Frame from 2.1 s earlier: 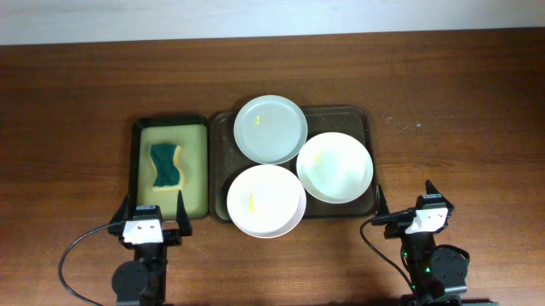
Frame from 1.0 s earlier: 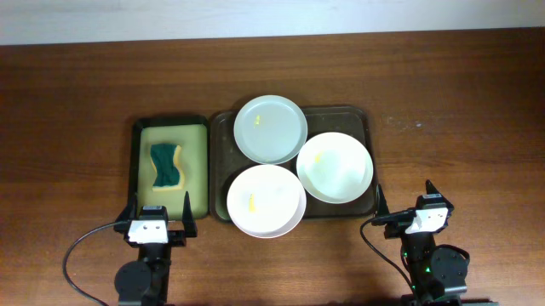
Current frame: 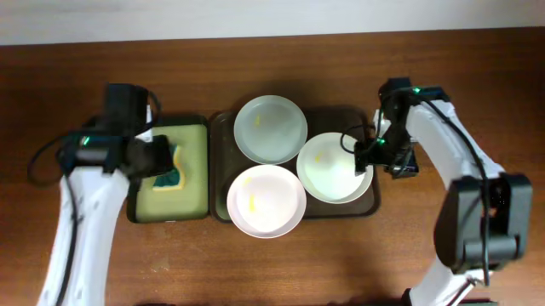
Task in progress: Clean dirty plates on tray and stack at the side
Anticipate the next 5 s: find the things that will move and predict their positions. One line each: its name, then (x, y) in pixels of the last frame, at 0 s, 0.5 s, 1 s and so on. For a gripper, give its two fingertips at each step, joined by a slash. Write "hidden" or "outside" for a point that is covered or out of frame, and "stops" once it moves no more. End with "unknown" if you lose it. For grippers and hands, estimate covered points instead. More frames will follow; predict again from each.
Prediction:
green and yellow sponge: (167, 167) (167, 167) (167, 167) (167, 167) (167, 167) (167, 167) (146, 142) (112, 100) (124, 85) (124, 85) (181, 105)
robot's left gripper: (155, 166)/(163, 163) (133, 176)/(158, 165) (135, 178)/(159, 167) (135, 177)/(159, 166) (145, 179)/(170, 165) (163, 176)/(179, 169) (170, 175)/(175, 173) (123, 112)/(123, 112) (131, 96)/(131, 96) (130, 96)/(131, 95) (146, 122)/(146, 122)
robot's right gripper: (359, 175)/(390, 177) (378, 178)/(393, 183) (369, 178)/(376, 180) (370, 180)/(370, 180) stops

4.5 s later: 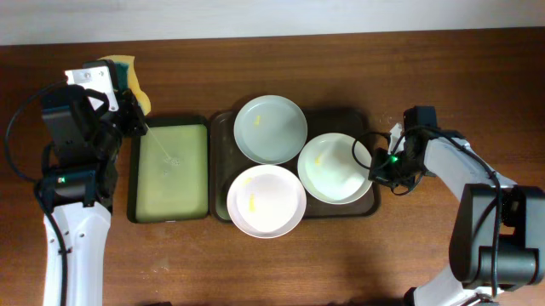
green and yellow sponge: (124, 85) (181, 105) (238, 124) (289, 143) (321, 159) (319, 164) (323, 168) (325, 170) (321, 163) (308, 152) (274, 122)
robot's left gripper: (130, 96)/(131, 95) (146, 122)/(146, 122) (164, 111)/(164, 111) (309, 123)/(309, 123) (327, 155)/(327, 155) (324, 163)/(324, 163) (325, 171)/(325, 171) (340, 177)/(340, 177) (323, 162)/(324, 162) (330, 172)/(330, 172) (276, 128)/(276, 128)

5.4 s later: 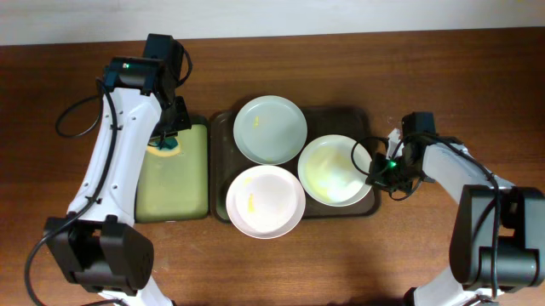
green and yellow sponge: (165, 139) (128, 153) (122, 157) hidden hidden hidden hidden (122, 156) (122, 156) (210, 129) (294, 135)
pale green plate: (336, 171) (345, 144) (246, 122) (156, 115) (168, 130) (278, 135) (389, 141) (411, 142) stops
light blue plate: (270, 130) (270, 130) (270, 130) (270, 130) (270, 130) (270, 130) (270, 130) (270, 130) (269, 142) (315, 146) (317, 154)
pale pink plate: (266, 201) (266, 201) (266, 201) (266, 201) (266, 201) (266, 201) (266, 201) (266, 201) (267, 217) stops
robot's left gripper: (165, 136)/(165, 136) (126, 148)/(126, 148) (118, 154)/(118, 154) (107, 150)/(107, 150) (107, 150)/(107, 150) (107, 150)/(107, 150) (108, 150)/(108, 150) (113, 153)/(113, 153) (116, 153)/(116, 153) (287, 133)/(287, 133) (305, 140)/(305, 140)
robot's right gripper: (367, 182)/(369, 183) (381, 154)/(381, 154) (284, 123)/(284, 123) (198, 108)/(198, 108) (190, 116)/(190, 116) (316, 104)/(316, 104) (450, 160)/(451, 161) (336, 125)/(357, 126) (304, 139)/(304, 139) (341, 159)/(356, 162) (352, 159)/(352, 159)

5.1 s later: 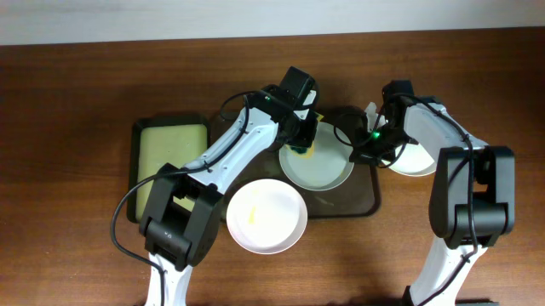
green and yellow sponge: (305, 136) (299, 140) (293, 145) (317, 167) (259, 160) (194, 150) (133, 143) (98, 149) hidden hidden hidden
light blue plate: (317, 156) (313, 154) (310, 152) (312, 158) (311, 159) (308, 160) (303, 152) (262, 101) (167, 119) (222, 137) (420, 134)
robot's left gripper: (306, 139)/(306, 139) (299, 147)/(299, 147) (295, 144)/(295, 144) (319, 170)/(319, 170) (299, 142)/(299, 142) (287, 126)/(287, 126) (150, 151)/(150, 151) (107, 161)/(107, 161) (92, 165)/(92, 165) (93, 165)/(93, 165) (97, 164)/(97, 164)
robot's right gripper: (351, 160)/(351, 160) (349, 158)/(349, 158) (342, 158)/(343, 158) (345, 157)/(345, 157) (342, 157)/(342, 157) (333, 157)/(345, 158) (338, 152)/(338, 152) (291, 94)/(291, 94) (187, 105)/(187, 105) (236, 116)/(236, 116) (456, 151)/(456, 151)

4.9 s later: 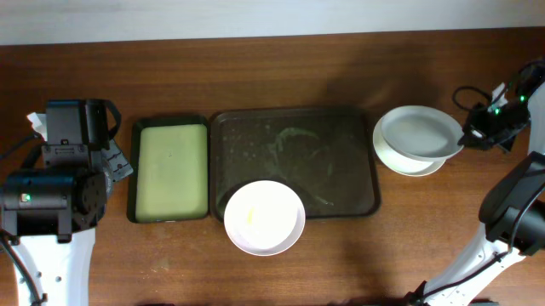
green and yellow sponge: hidden hidden hidden (112, 167) (135, 161) (192, 145) (249, 140) (292, 152) (287, 158) (285, 159) (303, 141)
light blue plate: (422, 133) (411, 140) stops
pale pink plate: (265, 218) (265, 218) (265, 218) (264, 218) (271, 208) (291, 181) (303, 165) (303, 168) stops
robot's left gripper: (97, 164)/(97, 164) (100, 166)/(100, 166) (107, 167)/(107, 167) (108, 169)/(108, 169) (108, 169)/(108, 169) (122, 162)/(122, 162) (307, 140)/(307, 140) (289, 150)/(289, 150) (280, 160)/(280, 160) (286, 168)/(286, 168) (315, 161)/(315, 161)
robot's right gripper: (457, 142)/(457, 143) (415, 131)/(431, 143) (300, 226)/(314, 225) (298, 230)/(308, 231) (300, 213)/(300, 213) (329, 172)/(347, 176) (334, 170)/(346, 172) (335, 172)/(342, 174) (338, 173)/(338, 173) stops

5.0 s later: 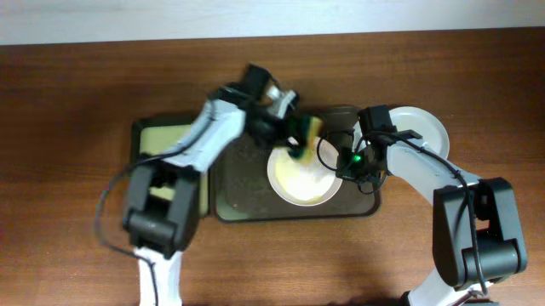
green and yellow sponge: (304, 139) (291, 153) (308, 162) (285, 156) (280, 169) (271, 177) (178, 162) stops
pale pink plate: (305, 170) (304, 169) (303, 169) (302, 169) (301, 170) (301, 170) (301, 169) (303, 165) (303, 149) (307, 135) (325, 126)
robot's left gripper: (308, 148)/(308, 148) (290, 158)/(290, 158) (313, 173)/(313, 173) (275, 154)/(275, 154) (280, 174)/(280, 174) (299, 163)/(299, 163) (175, 168)/(180, 167) (158, 154)/(197, 145) (162, 142)/(201, 131) stops
robot's right gripper: (339, 174)/(340, 174) (338, 174)/(338, 174) (338, 174)/(338, 174) (337, 174)/(337, 174) (335, 174)/(335, 174) (335, 174)/(336, 174) (335, 173)/(335, 173) (334, 172)/(341, 174) (352, 143)/(352, 143) (266, 141)/(267, 141) (383, 121)/(384, 121)

